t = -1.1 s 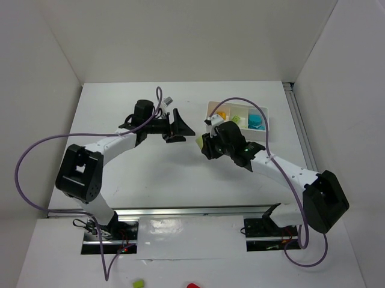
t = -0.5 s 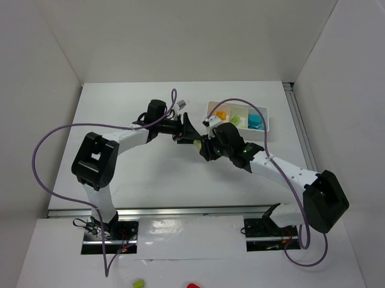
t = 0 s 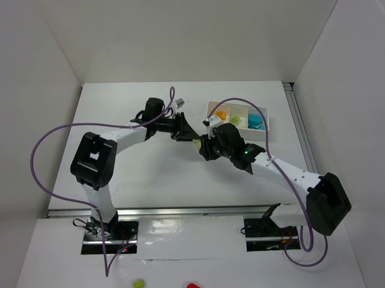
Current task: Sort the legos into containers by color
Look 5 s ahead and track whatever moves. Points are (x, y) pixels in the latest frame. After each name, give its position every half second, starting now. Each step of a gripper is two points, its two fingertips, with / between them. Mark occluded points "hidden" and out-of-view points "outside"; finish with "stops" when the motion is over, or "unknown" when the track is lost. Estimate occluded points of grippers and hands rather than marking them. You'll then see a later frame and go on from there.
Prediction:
lime green lego brick: (197, 143) (182, 130) (214, 120) (237, 121) (239, 123) (239, 123) (239, 123) (239, 123) hidden hidden (239, 123)
pale yellow-green lego brick: hidden hidden hidden hidden (248, 139) (233, 140) (230, 141) (226, 139) (210, 130) (199, 127) (202, 125)
robot's left gripper: (195, 139)/(198, 138) (181, 131)/(183, 129) (214, 115)/(218, 114) (236, 118)/(240, 117) (232, 120)/(241, 117) (220, 125)/(225, 120) (229, 139)/(234, 136) (229, 139)/(232, 137) (208, 125)/(211, 123) (196, 127)/(201, 125) (202, 122)/(207, 121)
robot's right gripper: (201, 151)/(207, 148) (213, 137)/(220, 135) (247, 133)/(254, 134) (255, 139)/(262, 142) (248, 140)/(256, 142) (231, 145)/(238, 144) (229, 145)/(236, 144) (229, 144)/(235, 143) (229, 142)/(236, 141) (216, 120)/(223, 120) (235, 107)/(250, 109)

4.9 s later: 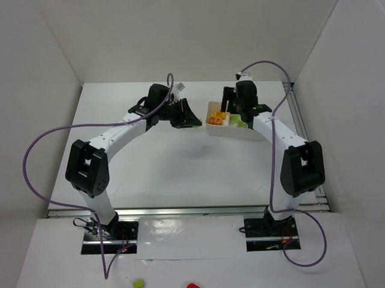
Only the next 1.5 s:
pale yellow-green lego brick: (197, 125) (222, 124) (233, 124) (233, 124)
robot's left gripper: (196, 126)/(201, 124) (237, 112)/(241, 112) (235, 117)/(246, 114) (205, 96)/(219, 99)
robot's right gripper: (223, 105)/(237, 106) (262, 105)/(281, 114) (267, 112)/(287, 121) (270, 117)/(290, 129)

